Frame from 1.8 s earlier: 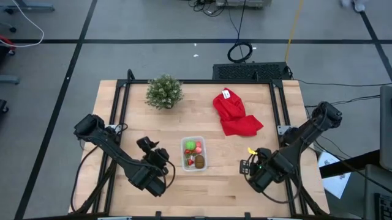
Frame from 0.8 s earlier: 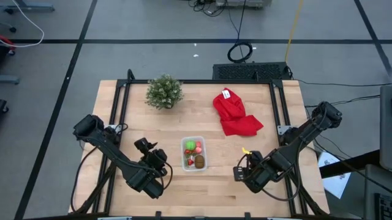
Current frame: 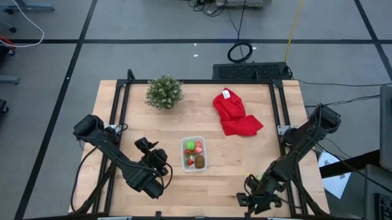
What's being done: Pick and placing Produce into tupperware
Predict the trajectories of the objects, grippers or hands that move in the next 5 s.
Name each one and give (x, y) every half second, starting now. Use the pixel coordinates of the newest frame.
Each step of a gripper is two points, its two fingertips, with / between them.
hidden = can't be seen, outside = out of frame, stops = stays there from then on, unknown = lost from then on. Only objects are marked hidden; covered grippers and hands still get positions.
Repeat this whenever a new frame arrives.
robot's right gripper: (250, 215)/(256, 215) (251, 215)/(256, 215) (252, 217)/(257, 217) (249, 219)/(257, 219) outside (252, 201)/(262, 202) (251, 190)/(261, 191) (254, 188)/(263, 188) (257, 185)/(267, 186) stops

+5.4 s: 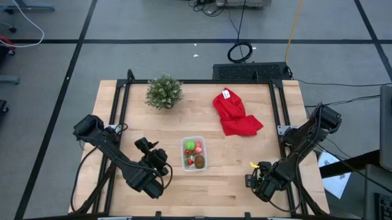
green toy vegetable: (260, 176) (260, 176) hidden hidden hidden hidden hidden hidden hidden hidden (224, 164)
robot's right gripper: (255, 184)/(264, 185) (255, 184)/(264, 185) (251, 179)/(260, 179) (251, 179)/(260, 179) (250, 181)/(258, 181) (249, 181)/(258, 181) (246, 181)/(254, 181) (246, 181)/(254, 181) (242, 181)/(250, 180) (233, 178)/(240, 177) (215, 170)/(220, 168)

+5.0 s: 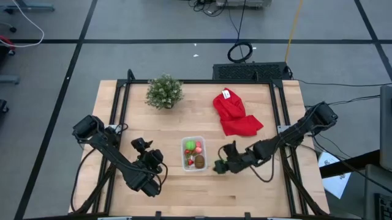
green toy vegetable: (224, 164) (209, 159) (194, 153) (192, 151) (193, 150) (193, 149) (193, 148) (193, 148) (193, 148) (194, 152) (192, 154)
robot's right gripper: (215, 170)/(220, 168) (197, 149)/(201, 148) (187, 156)/(191, 155) (192, 158)/(198, 156) (194, 154)/(199, 152) (192, 152)/(197, 150) (192, 152)/(197, 150) (191, 152)/(196, 150) (190, 151)/(196, 149) (192, 152)/(199, 150) (189, 151)/(195, 149)

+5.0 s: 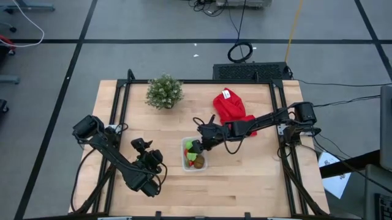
robot's left gripper: (151, 141)/(156, 149) (151, 141)/(156, 149) (144, 143)/(149, 153) (135, 118)/(140, 128) (146, 127)/(151, 136) (141, 113)/(146, 120) (145, 112)/(151, 119) (153, 110)/(158, 118) stops
robot's right gripper: (189, 151)/(195, 149) (183, 162)/(185, 159) (194, 191)/(194, 185) (253, 175)/(240, 163) (270, 163)/(258, 152) (257, 140)/(253, 126) (247, 134)/(246, 122) (247, 136)/(245, 125) (249, 142)/(245, 130) stops

